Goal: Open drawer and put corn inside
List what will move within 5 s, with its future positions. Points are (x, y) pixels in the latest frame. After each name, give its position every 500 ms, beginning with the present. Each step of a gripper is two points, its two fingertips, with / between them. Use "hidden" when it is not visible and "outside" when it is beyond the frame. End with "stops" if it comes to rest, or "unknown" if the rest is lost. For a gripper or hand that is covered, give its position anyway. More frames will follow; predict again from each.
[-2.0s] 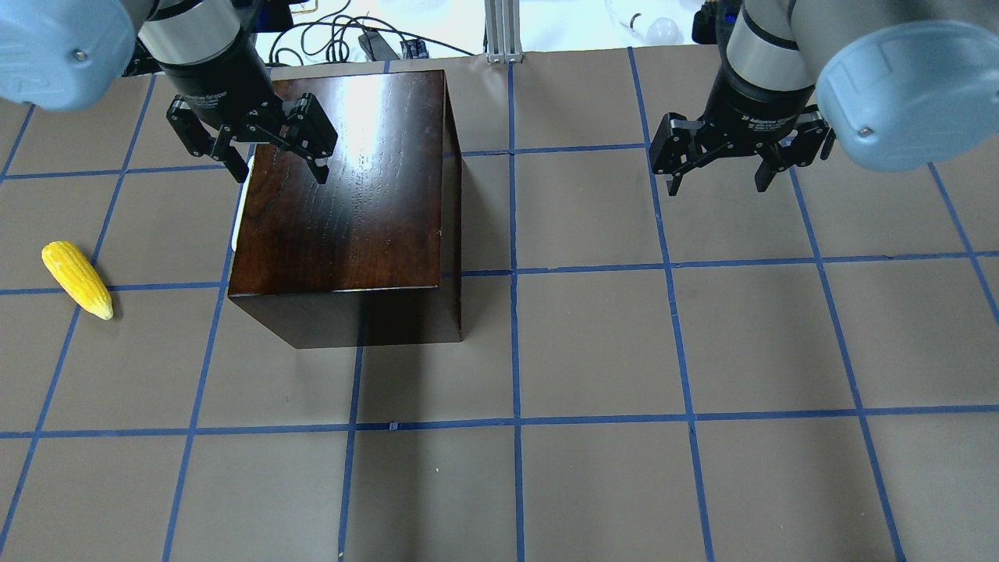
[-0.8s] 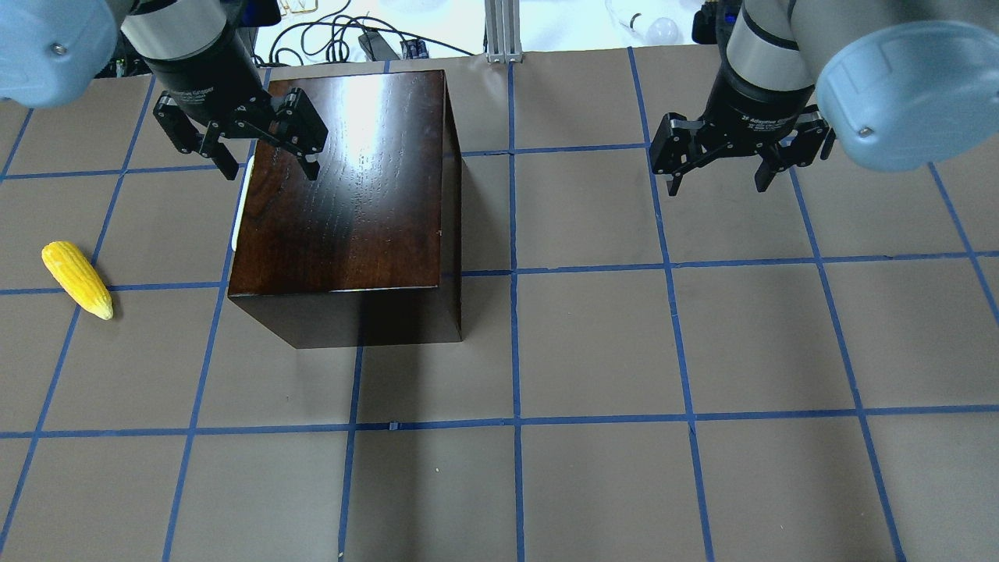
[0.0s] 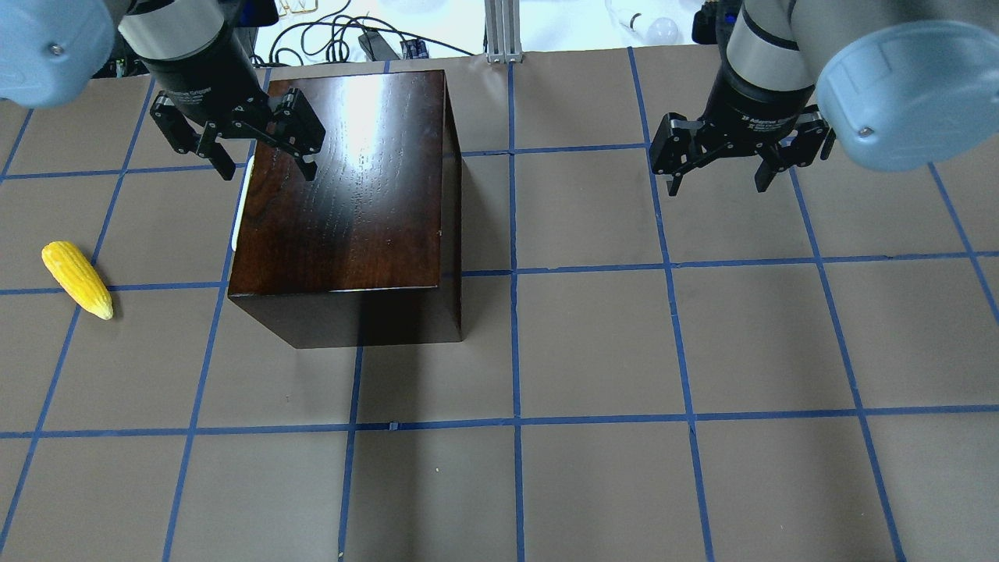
robot's left gripper: (236, 175)/(311, 175) (234, 174)/(309, 174) (231, 172)/(306, 173) (220, 169)/(295, 168) (141, 155)/(216, 150) (76, 165)/(142, 164) (94, 179)/(148, 180) (133, 186)/(180, 184) (165, 186)/(207, 182) (186, 189)/(225, 185) (202, 189)/(238, 184)

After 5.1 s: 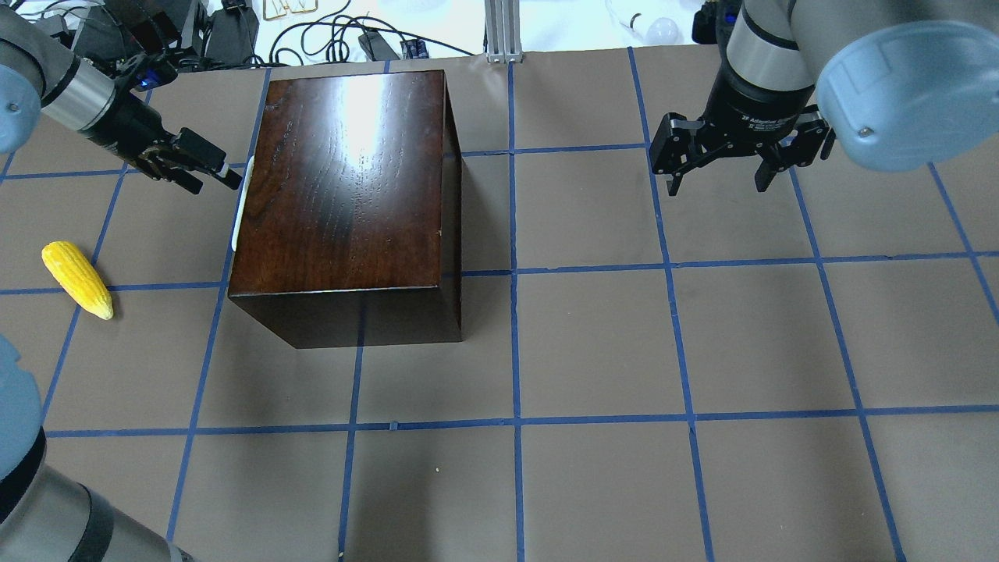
wooden drawer with white handle: (332, 203) (332, 203) (332, 203) (331, 203) (330, 203) (329, 203) (322, 204) (314, 204) (307, 205) (299, 206) (290, 206)
robot's left gripper: (204, 189)/(240, 184) (210, 194)/(245, 188) (218, 195)/(252, 188) (224, 197)/(257, 190) (224, 199)/(257, 191) (219, 197)/(251, 190) (211, 197)/(244, 194) (203, 193)/(236, 192) (193, 189)/(227, 191) (187, 188)/(221, 193) (181, 187)/(214, 193)

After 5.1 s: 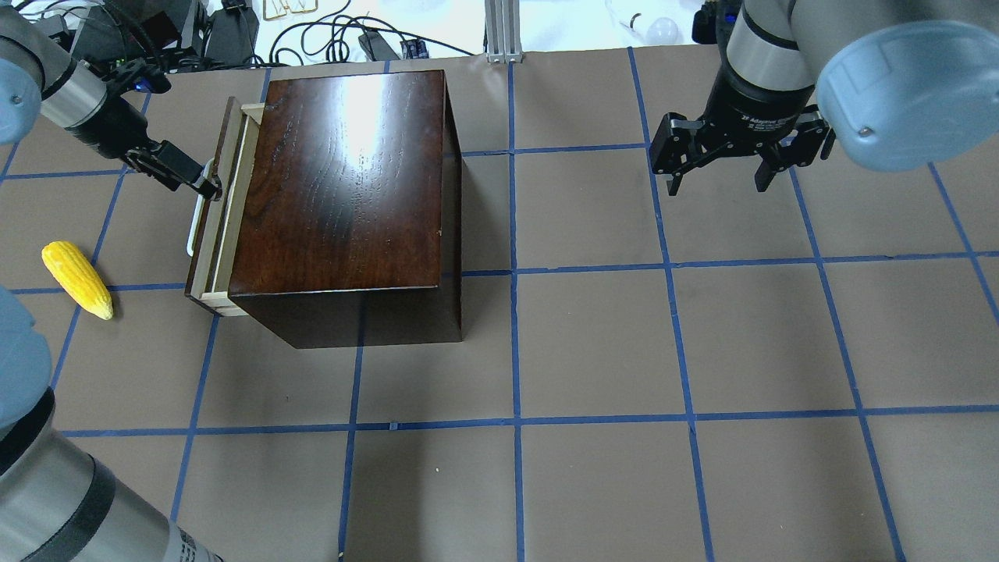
wooden drawer with white handle: (289, 206) (283, 206) (271, 207) (262, 209) (256, 208) (248, 206) (240, 208) stops
robot's left gripper: (180, 187)/(212, 194) (168, 185)/(200, 195) (160, 185)/(191, 196) (154, 187)/(184, 199) (148, 183)/(178, 196) (141, 179)/(171, 193) (130, 183)/(160, 198) (120, 178)/(151, 192) (82, 174)/(120, 186) (20, 202)/(69, 200) (22, 228)/(74, 214)

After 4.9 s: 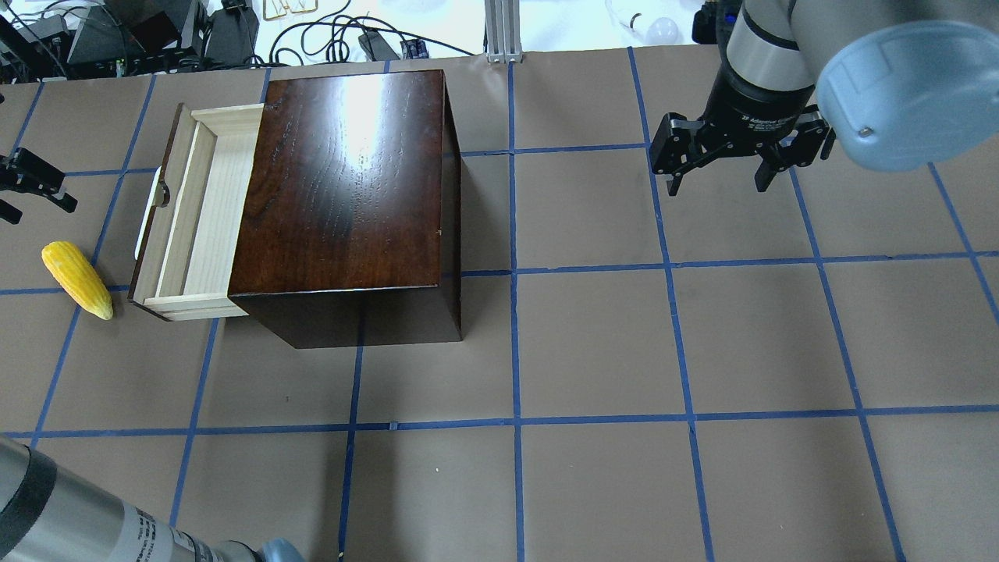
yellow corn cob: (77, 279) (77, 279) (77, 279) (77, 279) (77, 279) (75, 279) (71, 278) (45, 252) (19, 196) (43, 144) (115, 143)
robot's left gripper: (21, 225)/(73, 212) (28, 253)/(83, 237) (30, 263)/(86, 245) (36, 270)/(90, 252) (45, 276)/(98, 258) (57, 276)/(97, 263) (60, 267)/(79, 261) (36, 243)/(53, 239) (3, 175)/(21, 174) (35, 123)/(54, 124) (132, 129)/(148, 132)

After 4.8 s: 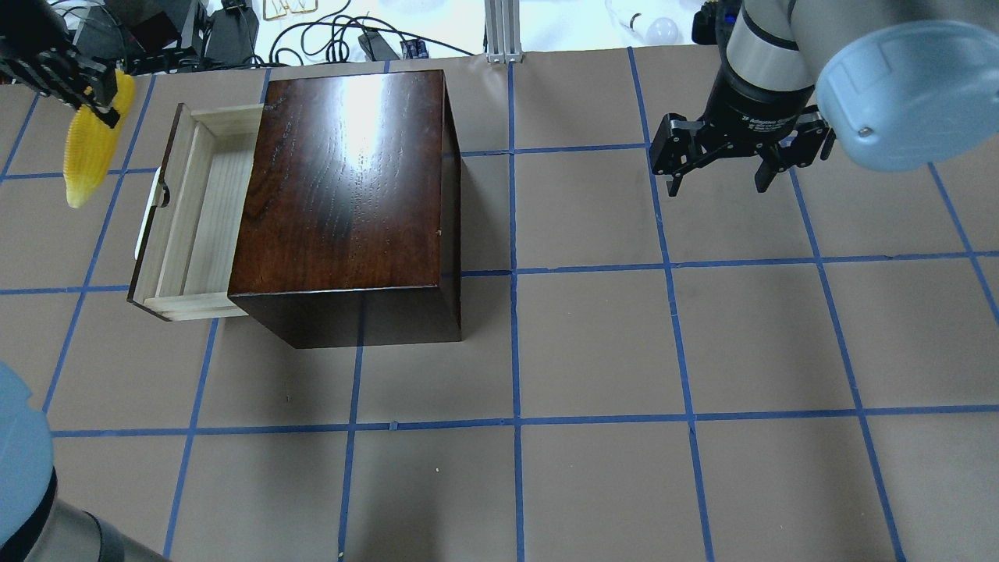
yellow corn cob: (95, 137) (145, 153) (182, 179) (206, 195) (215, 198) stops
robot's left gripper: (96, 119)/(112, 122) (168, 144)/(183, 146) (199, 173)/(213, 173) (210, 184)/(223, 184) (212, 185)/(231, 185) (194, 170)/(243, 169) (184, 152)/(238, 151) (192, 135)/(253, 136) (218, 140)/(284, 143) (260, 150)/(328, 155) (253, 172)/(325, 172)

